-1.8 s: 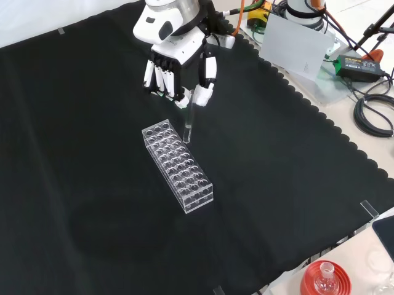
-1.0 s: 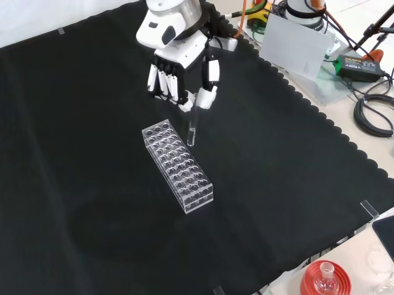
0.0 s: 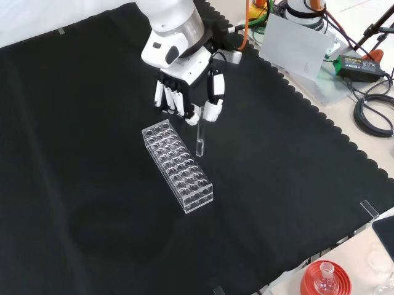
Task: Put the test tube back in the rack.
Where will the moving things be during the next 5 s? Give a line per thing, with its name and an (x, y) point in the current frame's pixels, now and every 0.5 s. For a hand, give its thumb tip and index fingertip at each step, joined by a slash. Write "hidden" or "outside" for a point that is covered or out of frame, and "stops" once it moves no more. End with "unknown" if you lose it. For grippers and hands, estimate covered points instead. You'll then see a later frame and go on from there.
clear glass test tube: (201, 132) (212, 138) (211, 141) (200, 147) (197, 148) (195, 149) (196, 150) (197, 150) (198, 152) (199, 154) (200, 156)
white five-fingered robot hand: (207, 117)/(196, 120) (218, 124)/(207, 127) (216, 127)/(205, 130) (205, 134)/(194, 138) (202, 135)/(191, 139) (199, 135)/(188, 139) (201, 137)/(190, 140) (203, 138)/(193, 142) (206, 140)/(195, 144) (208, 142)/(197, 147) (209, 144)/(198, 148)

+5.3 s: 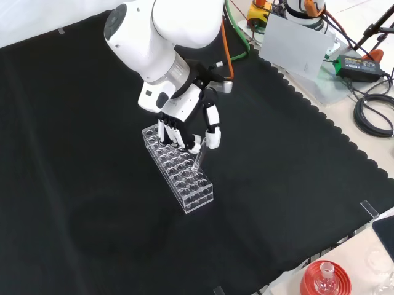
clear glass test tube: (200, 156) (199, 157) (197, 158) (196, 159) (194, 159) (196, 161) (198, 162) (198, 163) (199, 166) (198, 168) (196, 169)
white five-fingered robot hand: (209, 144)/(198, 149) (208, 144)/(197, 149) (205, 147)/(194, 151) (202, 147)/(191, 152) (199, 148)/(188, 151) (202, 149)/(191, 153) (204, 151)/(193, 155) (204, 152)/(194, 156) (205, 155)/(195, 159) (208, 156)/(183, 166) (211, 153)/(173, 168)

